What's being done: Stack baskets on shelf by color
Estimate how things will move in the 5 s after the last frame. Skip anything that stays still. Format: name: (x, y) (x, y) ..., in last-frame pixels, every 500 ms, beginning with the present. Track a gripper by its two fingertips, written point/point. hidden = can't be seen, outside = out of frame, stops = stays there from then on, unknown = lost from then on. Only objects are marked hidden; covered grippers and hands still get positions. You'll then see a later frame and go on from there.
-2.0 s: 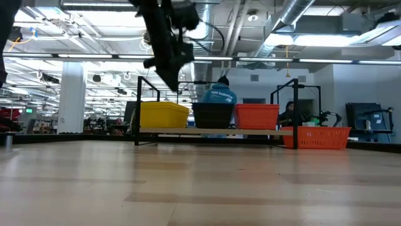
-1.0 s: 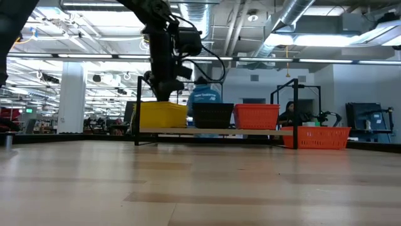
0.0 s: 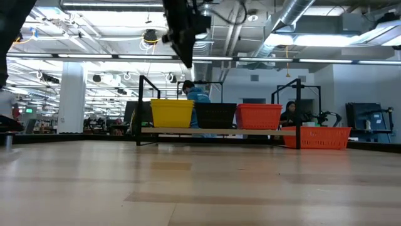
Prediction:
robot's left gripper: (190, 70)/(190, 70) (155, 18)/(155, 18) outside (102, 1)/(102, 1) (98, 1)/(98, 1) outside stops
robot's right gripper: outside outside outside (306, 17)/(308, 17) (313, 33)/(315, 34) (342, 58)/(347, 59) (348, 89)/(351, 90) (354, 104)/(355, 103) (339, 89)/(346, 89) (310, 82)/(319, 85) (334, 100)/(343, 103)

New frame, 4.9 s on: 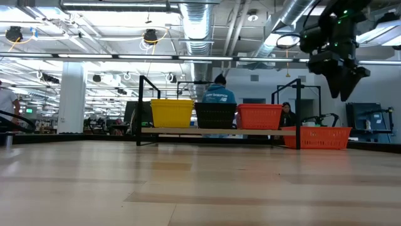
red plastic basket: (316, 137) (316, 137) (316, 137) (316, 137) (316, 137) (316, 137) (316, 137) (316, 137) (316, 137) (316, 137) (326, 132)
robot's right gripper: (332, 99)/(342, 102) (340, 108)/(341, 109) (343, 119)/(341, 119) (338, 104)/(343, 104) (342, 113)/(355, 113) (345, 136)/(360, 138) (336, 125)/(350, 129) (330, 110)/(343, 112) (338, 114)/(351, 115) (337, 133)/(349, 134) (350, 138)/(351, 138)

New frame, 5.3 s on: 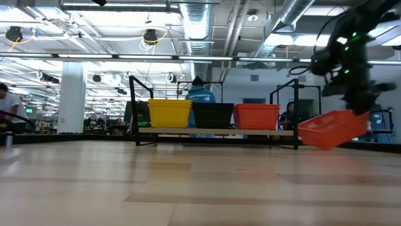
red plastic basket: (333, 129) (348, 92) (302, 11) (275, 4) (242, 26) (247, 70) (254, 78) (258, 85) (261, 92) (259, 93) (257, 94)
robot's right gripper: (364, 124)/(364, 124) (379, 91)/(380, 91) (314, 29)/(314, 30) (279, 11)/(279, 12) (251, 45)/(251, 45) (251, 74)/(251, 74) (255, 75)/(255, 75) (256, 76)/(256, 76) (264, 91)/(264, 91) (261, 92)/(261, 92) (256, 92)/(256, 92)

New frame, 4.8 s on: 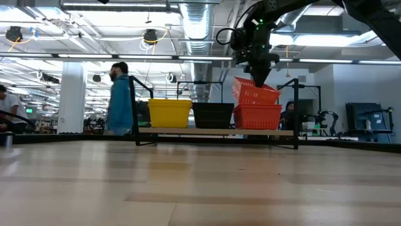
red plastic basket: (256, 93) (258, 96) (259, 101) (258, 107) stops
robot's right gripper: (258, 92)/(258, 92) (258, 93)/(258, 93) (262, 103)/(262, 103) (258, 104)/(257, 104) (255, 103)/(254, 103) (252, 101)/(249, 100) (247, 81)/(244, 79) (240, 81)/(243, 79) (234, 81)/(239, 82) (236, 81)/(236, 81) (242, 88)/(242, 88)

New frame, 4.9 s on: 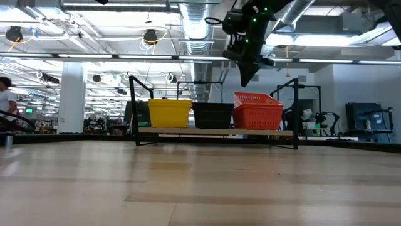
robot's right gripper: (242, 87)/(242, 87) (244, 95)/(244, 95) (236, 94)/(236, 94) (246, 97)/(246, 97) (260, 113)/(260, 113) (261, 112)/(261, 112) (256, 109)/(256, 109) (224, 89)/(224, 89) (215, 90)/(215, 90) (218, 111)/(218, 111) (219, 106)/(219, 106)

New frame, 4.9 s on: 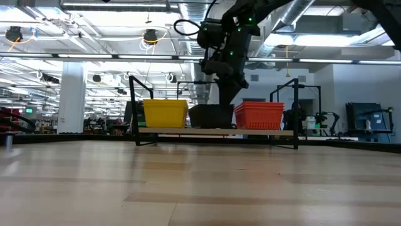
robot's right gripper: (220, 109)/(220, 109) (203, 79)/(203, 79) (212, 97)/(212, 97) (215, 110)/(215, 110) (211, 105)/(211, 105) (200, 100)/(200, 100) (194, 97)/(194, 97) (213, 103)/(213, 103) (214, 103)/(214, 103) (202, 98)/(202, 98) (205, 99)/(205, 99)

